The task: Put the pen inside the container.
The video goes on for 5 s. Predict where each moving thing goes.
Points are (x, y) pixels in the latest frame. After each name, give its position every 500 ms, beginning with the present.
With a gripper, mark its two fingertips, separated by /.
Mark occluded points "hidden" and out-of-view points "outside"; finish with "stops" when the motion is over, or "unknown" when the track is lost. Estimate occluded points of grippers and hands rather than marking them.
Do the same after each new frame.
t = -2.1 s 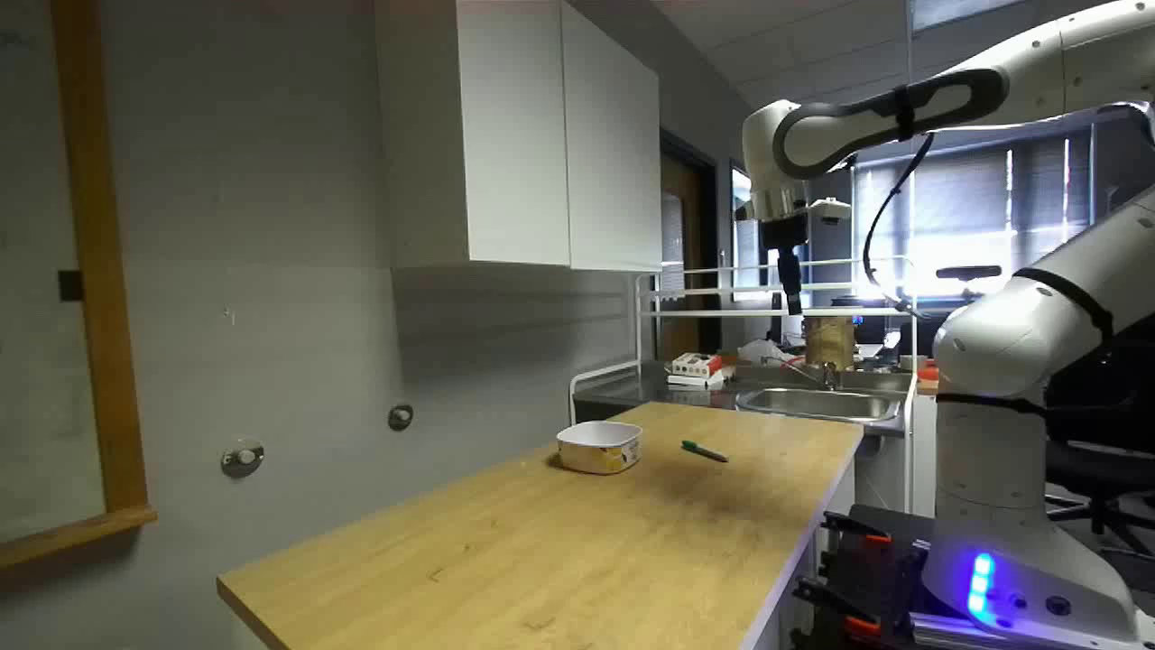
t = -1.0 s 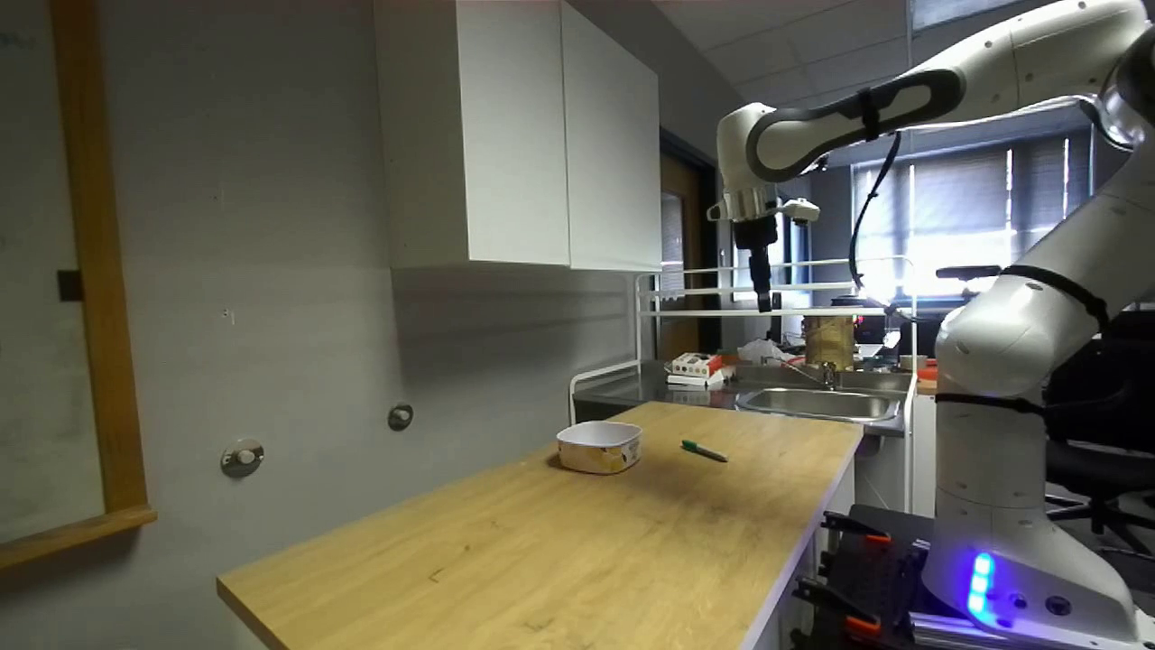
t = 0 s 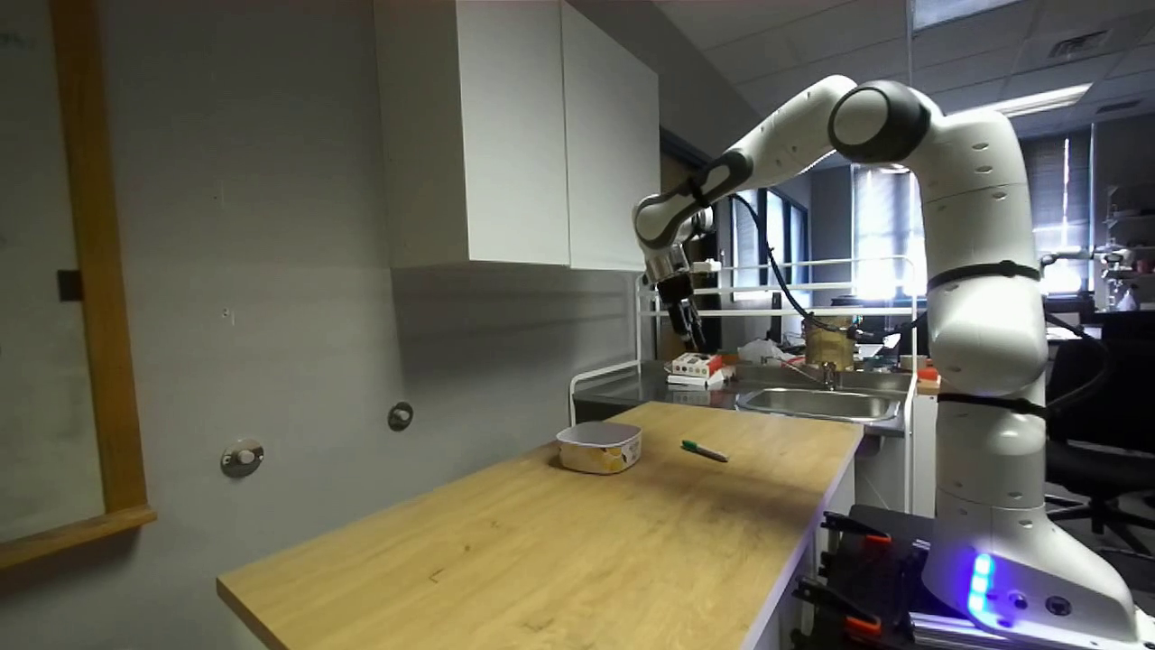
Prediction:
gripper: (702, 345)/(692, 350) (703, 376)/(691, 379) (697, 392)/(684, 396) (695, 392)/(683, 397) (697, 421)/(682, 427) (698, 436)/(678, 440) (709, 449)/(686, 452) (715, 457)/(693, 460) (716, 452)/(707, 453) stops

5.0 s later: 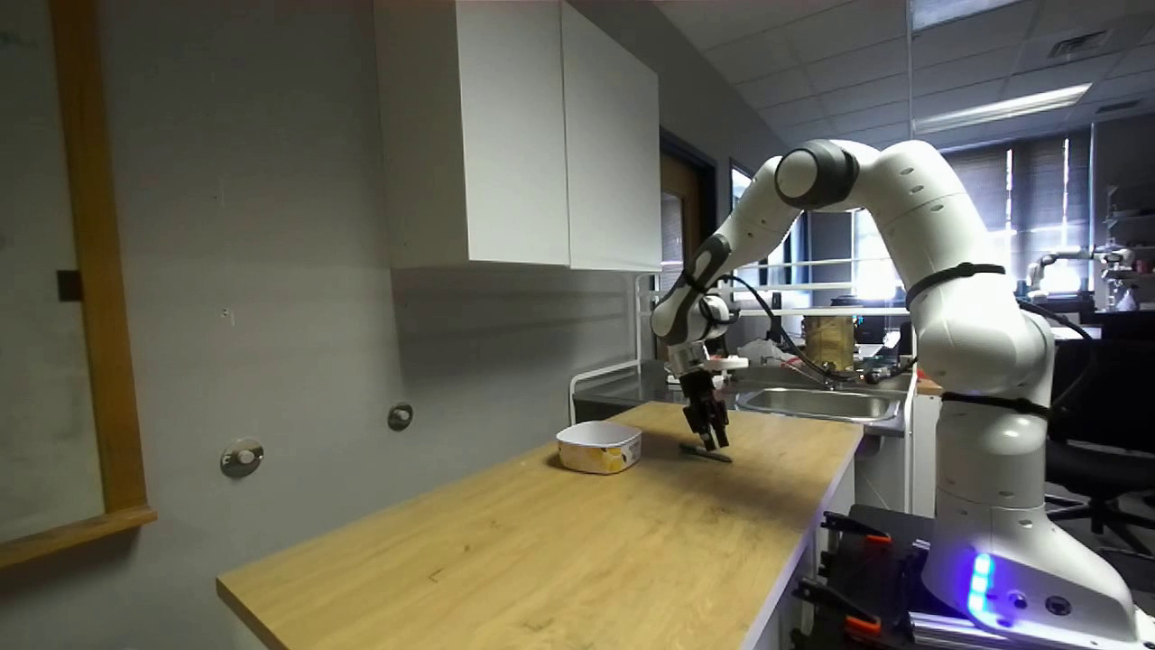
green pen: (706, 453) (706, 453) (706, 453) (706, 452) (706, 451) (702, 441) (683, 411) (660, 390) (648, 394) (635, 398) (625, 404)
gripper: (724, 449)/(711, 453) (718, 443)/(698, 449) (720, 447)/(700, 454) (721, 456)/(706, 462) (717, 457)/(713, 458) (714, 449)/(710, 451) (696, 411)/(692, 413) (669, 387)/(666, 388) (653, 389)/(651, 391) (641, 400)/(638, 402) (632, 402)/(629, 404)

